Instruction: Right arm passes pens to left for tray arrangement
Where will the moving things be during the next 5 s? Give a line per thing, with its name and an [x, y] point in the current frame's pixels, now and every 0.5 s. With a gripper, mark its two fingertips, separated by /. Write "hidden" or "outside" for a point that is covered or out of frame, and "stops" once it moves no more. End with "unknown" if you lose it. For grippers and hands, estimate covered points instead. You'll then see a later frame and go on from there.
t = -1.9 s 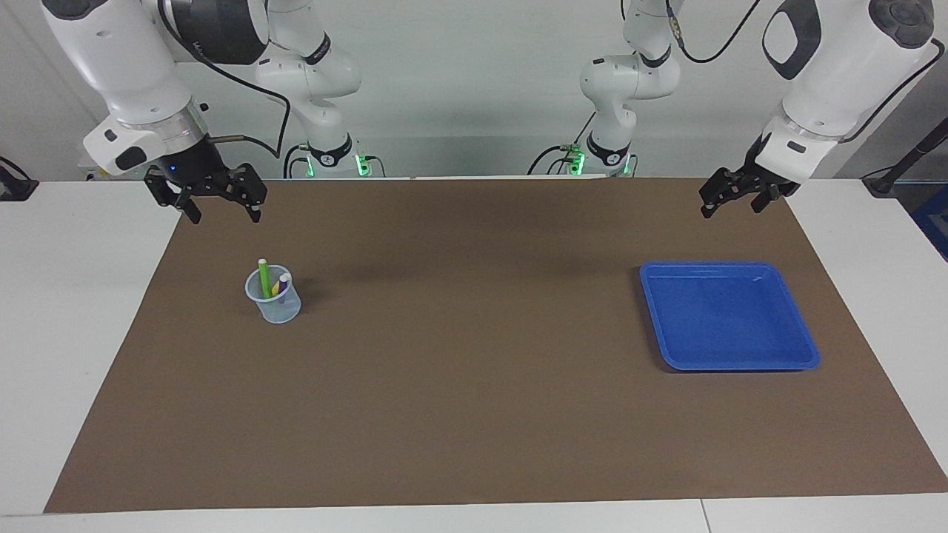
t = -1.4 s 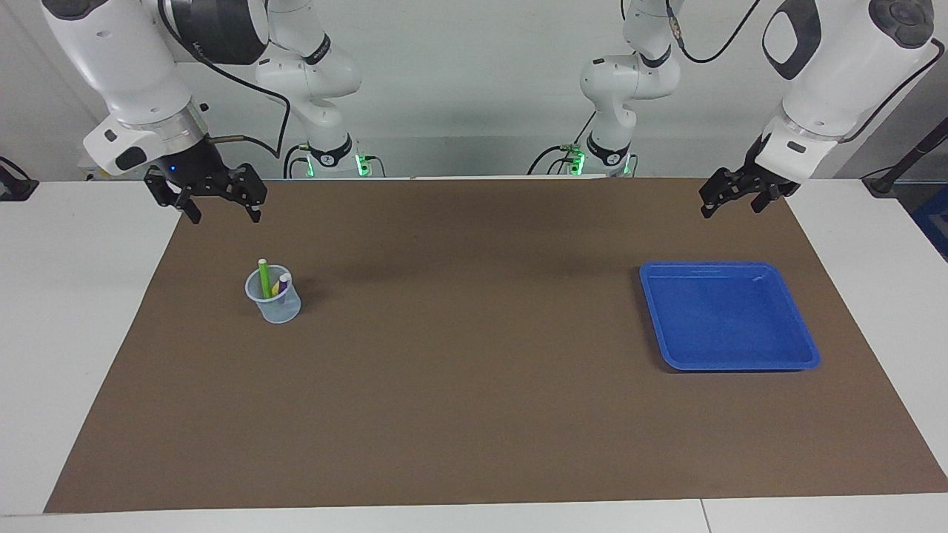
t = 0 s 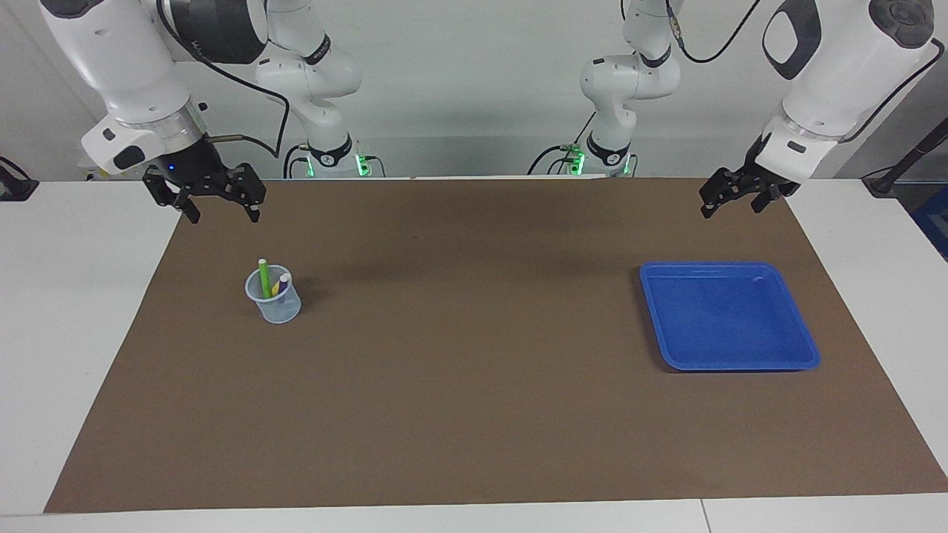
robot's right gripper: [198, 219]/[254, 218] [199, 222]/[254, 221] [208, 235]/[261, 234] [227, 251]/[278, 249] [241, 263]/[289, 260] [253, 277]/[300, 274] [261, 282]/[306, 279] [264, 278]/[307, 275] [266, 282]/[307, 279] [268, 283]/[296, 281] [274, 282]/[284, 281]

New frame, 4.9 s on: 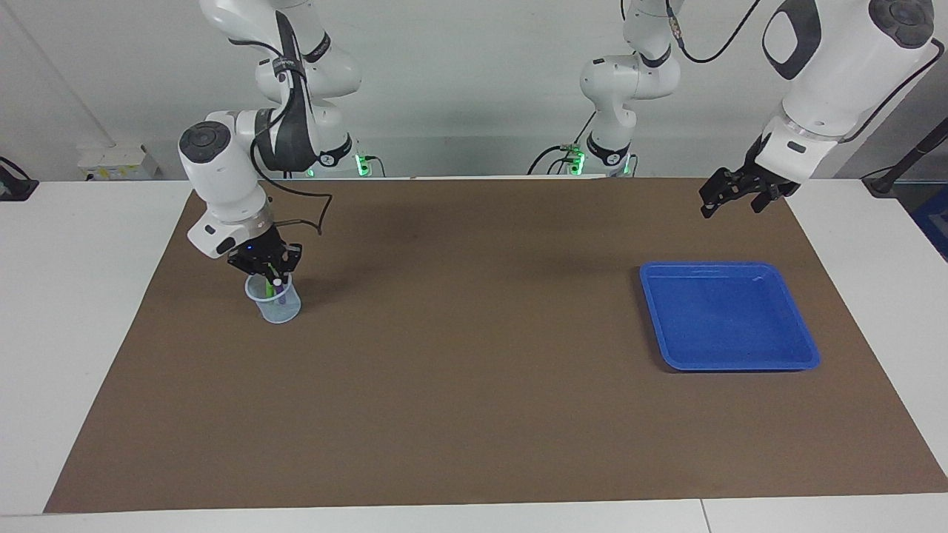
yellow pen: [274, 293] [276, 293] [277, 288] [276, 279] [272, 264] [264, 242] [274, 223] [296, 209] [341, 197] [376, 182] [418, 171]
robot's left gripper: [709, 213]/[755, 207] [709, 213]/[755, 207] [709, 213]/[755, 207] [705, 210]/[752, 205] [698, 205]/[740, 191] [701, 199]/[735, 178] [672, 208]/[686, 180] [651, 215]/[658, 185] [645, 210]/[652, 180] [640, 217]/[635, 185] [585, 214]/[571, 181]
robot's right gripper: [274, 282]/[284, 281] [272, 282]/[282, 281] [272, 275]/[281, 274] [267, 265]/[276, 265] [258, 249]/[268, 249] [249, 228]/[259, 227] [242, 203]/[253, 202] [278, 191]/[287, 188] [317, 180]/[324, 176] [349, 168]/[356, 162] [396, 162]/[403, 155]

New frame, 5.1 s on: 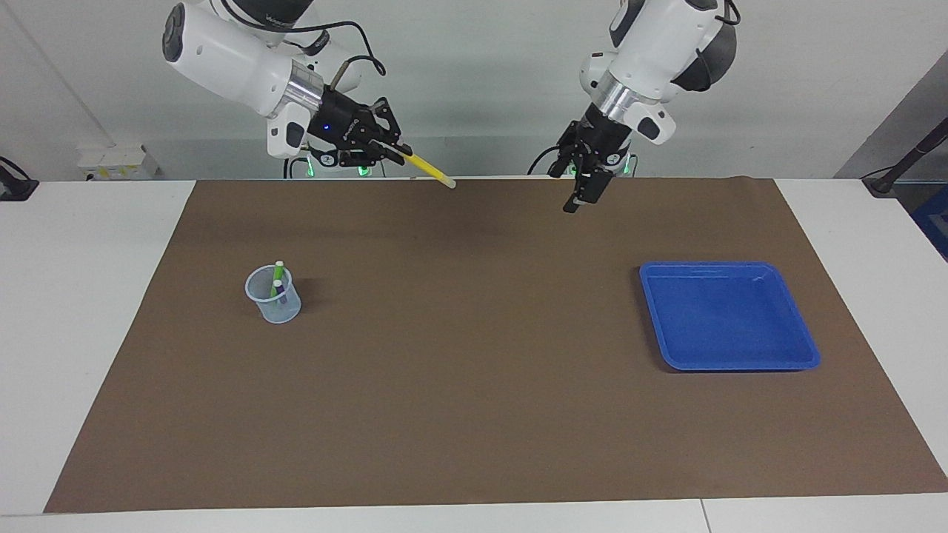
yellow pen: [428, 169] [444, 160] [454, 155] [457, 152] [458, 152] [460, 150] [459, 147] [460, 144] [458, 146] [458, 149] [478, 161]
robot's left gripper: [568, 209]/[554, 177] [523, 190]/[507, 157] [481, 164]/[467, 131] [472, 160]/[459, 128] [464, 159]/[452, 132] [456, 156]/[447, 132] [454, 155]/[447, 135] [457, 155]/[452, 142] [458, 151]/[456, 145] [459, 152]/[456, 146] [476, 164]/[474, 158]
robot's right gripper: [405, 160]/[411, 153] [420, 151]/[425, 144] [434, 145]/[439, 137] [433, 145]/[439, 137] [433, 145]/[439, 137] [436, 143]/[441, 134] [436, 143]/[441, 134] [436, 143]/[441, 134] [438, 138]/[438, 138] [439, 137]/[439, 137] [409, 165]/[426, 145]

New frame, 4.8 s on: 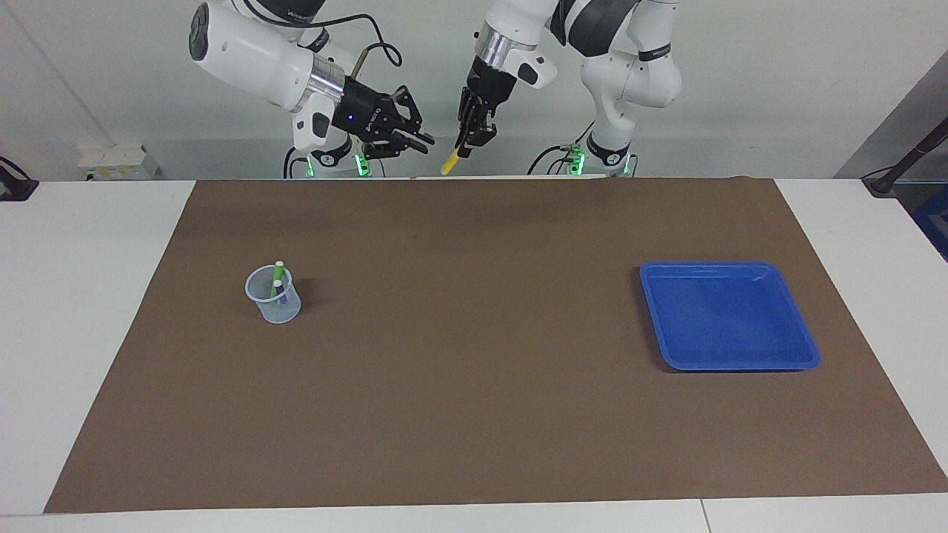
yellow pen: [459, 151] [504, 174] [585, 195] [675, 207] [730, 231] [757, 259] [763, 282] [765, 295] [766, 297] [762, 288] [758, 292]
robot's left gripper: [462, 155]/[460, 149] [507, 179]/[504, 173] [583, 203]/[582, 197] [691, 211]/[692, 206] [730, 236]/[735, 232] [763, 266]/[770, 263] [766, 291]/[773, 288] [765, 301]/[772, 298] [772, 306]/[779, 303] [760, 289]/[767, 286] [760, 289]/[767, 286]
robot's right gripper: [427, 150]/[432, 142] [382, 181]/[410, 155] [347, 196]/[380, 174] [301, 209]/[345, 189] [274, 229]/[321, 212] [253, 254]/[301, 238] [246, 279]/[293, 264] [247, 283]/[296, 272] [248, 285]/[296, 276] [246, 286]/[294, 277] [238, 286]/[287, 278]

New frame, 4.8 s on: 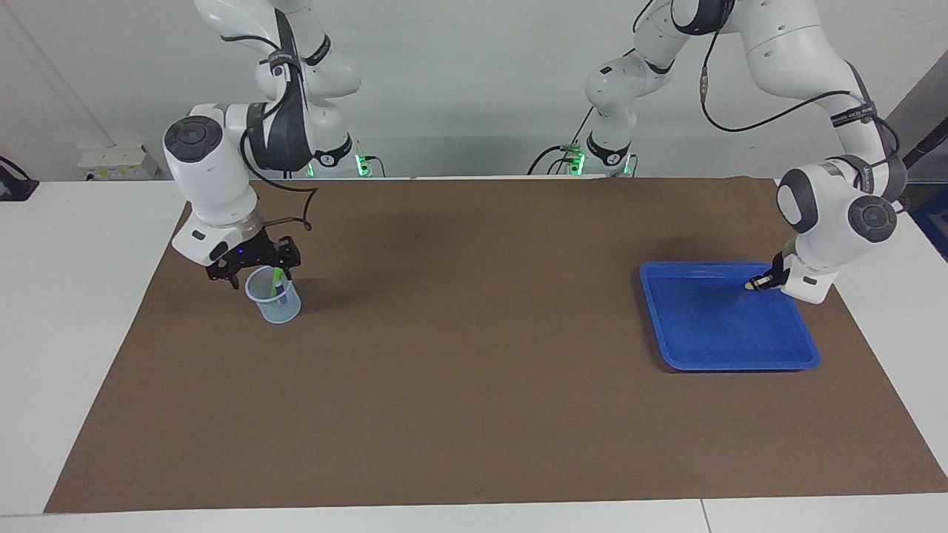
yellow pen: [760, 283] [755, 303] [751, 312] stops
robot's left gripper: [760, 288]/[767, 285] [754, 300]/[766, 295] [740, 312]/[774, 298] [740, 308]/[772, 294] [695, 290]/[724, 271] [634, 270]/[657, 244] [577, 231]/[590, 200] [519, 194]/[528, 165] [539, 208]/[544, 176] stops
robot's right gripper: [238, 286]/[287, 277] [238, 286]/[287, 278] [237, 286]/[286, 278] [237, 286]/[285, 278] [238, 286]/[286, 278] [246, 290]/[292, 282] [255, 293]/[297, 286] [259, 295]/[294, 289] [262, 291]/[290, 287] stops

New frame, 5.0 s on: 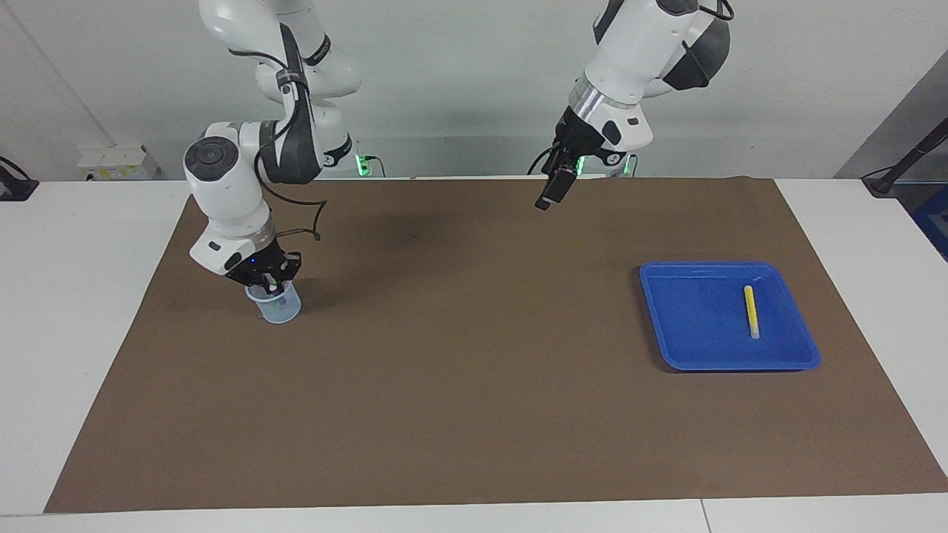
purple pen: [280, 299] [280, 299] [278, 294] [273, 281] [269, 257] [289, 233] [330, 217] [371, 201] [420, 186] [453, 179] [465, 174]
robot's left gripper: [542, 206]/[546, 174] [549, 209]/[552, 177] [549, 209]/[552, 177] [549, 209]/[552, 177] [549, 209]/[552, 177] [549, 209]/[552, 177] [552, 211]/[555, 178] [553, 211]/[554, 178] [552, 210]/[540, 173] [519, 193]/[494, 156] [480, 183]/[454, 149]
robot's right gripper: [269, 292]/[282, 289] [271, 291]/[279, 290] [268, 285]/[276, 283] [261, 273]/[270, 272] [253, 249]/[263, 248] [268, 224]/[277, 222] [312, 210]/[320, 207] [350, 194]/[357, 191] [396, 177]/[402, 175] [430, 171]/[435, 170] [443, 168]/[449, 166]

